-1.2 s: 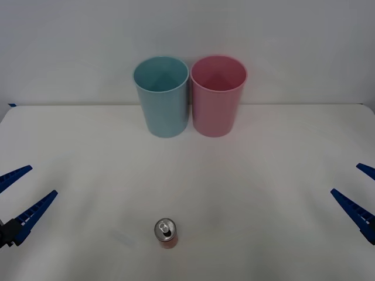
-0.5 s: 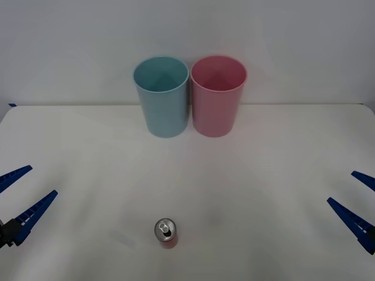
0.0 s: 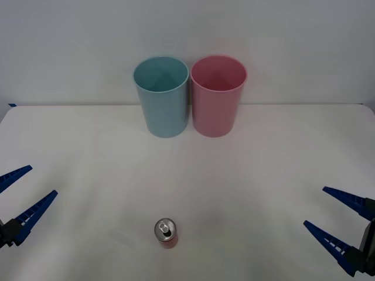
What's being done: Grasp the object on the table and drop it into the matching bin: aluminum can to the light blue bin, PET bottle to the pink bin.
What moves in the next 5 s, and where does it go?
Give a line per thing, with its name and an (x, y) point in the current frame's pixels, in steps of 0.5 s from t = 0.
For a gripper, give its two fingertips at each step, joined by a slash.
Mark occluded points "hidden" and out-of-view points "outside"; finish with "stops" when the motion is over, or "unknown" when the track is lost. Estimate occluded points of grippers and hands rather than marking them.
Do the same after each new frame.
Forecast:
red aluminum can: (166, 233) (166, 233) (166, 233) (166, 233) (166, 233) (166, 233) (166, 233) (167, 232) (170, 229) (177, 219) (188, 202)
robot's right gripper: (311, 221)/(328, 191) (278, 245)/(292, 207) (246, 261)/(261, 218) (221, 260)/(234, 218) (195, 256)/(209, 215) (177, 255)/(193, 216) (162, 251)/(180, 213) (155, 247)/(174, 212) (162, 231)/(166, 224) (166, 223)/(168, 220) (178, 210)/(180, 207)

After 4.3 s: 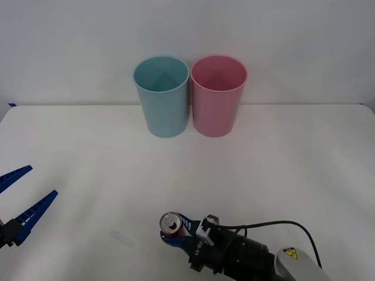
red aluminum can: (172, 227) (183, 210) (194, 193) (204, 154) (207, 100) (194, 73) (176, 57) (158, 41) (158, 39) hidden hidden
robot's right gripper: (164, 226)/(165, 224) (172, 219)/(174, 216) (185, 194)/(186, 191) (195, 148)/(196, 146) (200, 90)/(202, 89) (190, 50)/(191, 49) (167, 37)/(169, 36) (152, 33)/(154, 33) (151, 33)/(156, 31) (139, 35)/(170, 27) (148, 46)/(180, 34)

